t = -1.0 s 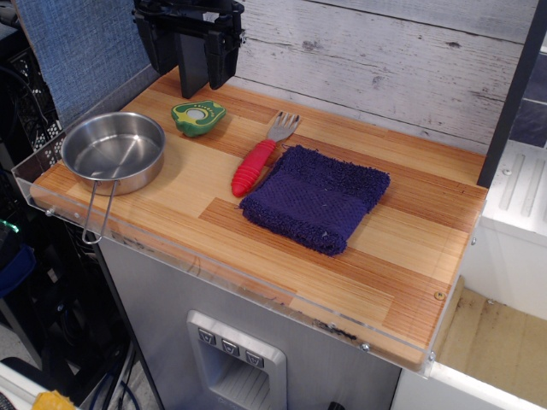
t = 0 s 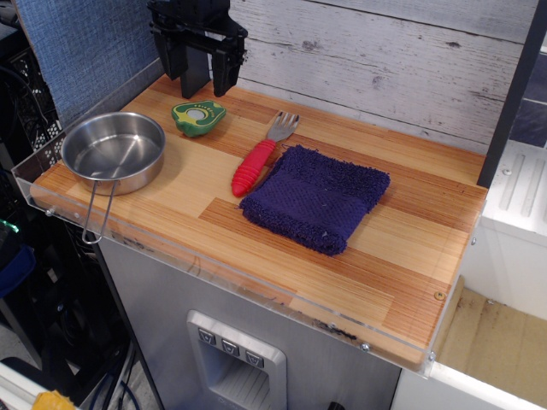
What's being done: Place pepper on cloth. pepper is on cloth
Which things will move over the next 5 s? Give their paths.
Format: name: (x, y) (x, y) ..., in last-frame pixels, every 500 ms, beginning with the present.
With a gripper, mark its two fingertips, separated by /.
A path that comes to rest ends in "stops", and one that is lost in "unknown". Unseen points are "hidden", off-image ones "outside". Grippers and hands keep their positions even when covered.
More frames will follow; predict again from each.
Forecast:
green toy pepper half: (197, 118) (196, 118) (200, 116) (196, 120) (172, 54) (256, 84) (286, 111) (283, 154) (281, 184) (281, 191) (286, 194)
dark purple cloth: (314, 199) (314, 199) (314, 199) (314, 199) (314, 199) (314, 199) (314, 199) (314, 199) (314, 200) (315, 208) (318, 214)
black robot gripper: (174, 78)/(220, 95) (176, 103)/(219, 117) (179, 122)/(220, 135) (179, 126)/(214, 139) (154, 63)/(194, 72) (236, 95)/(279, 104) (263, 123)/(310, 132) (260, 165)/(306, 175) (258, 193)/(303, 206) (255, 194)/(304, 209) (239, 168)/(298, 185)

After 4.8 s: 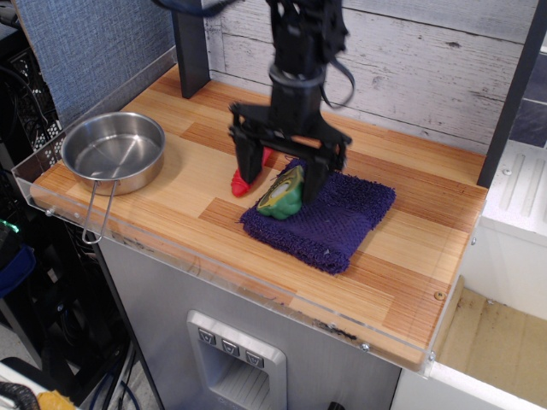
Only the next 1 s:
green toy pepper half: (283, 194) (291, 195) (299, 196)
black robot gripper: (249, 183)/(308, 202) (223, 145)/(283, 161) (198, 107)/(259, 120)

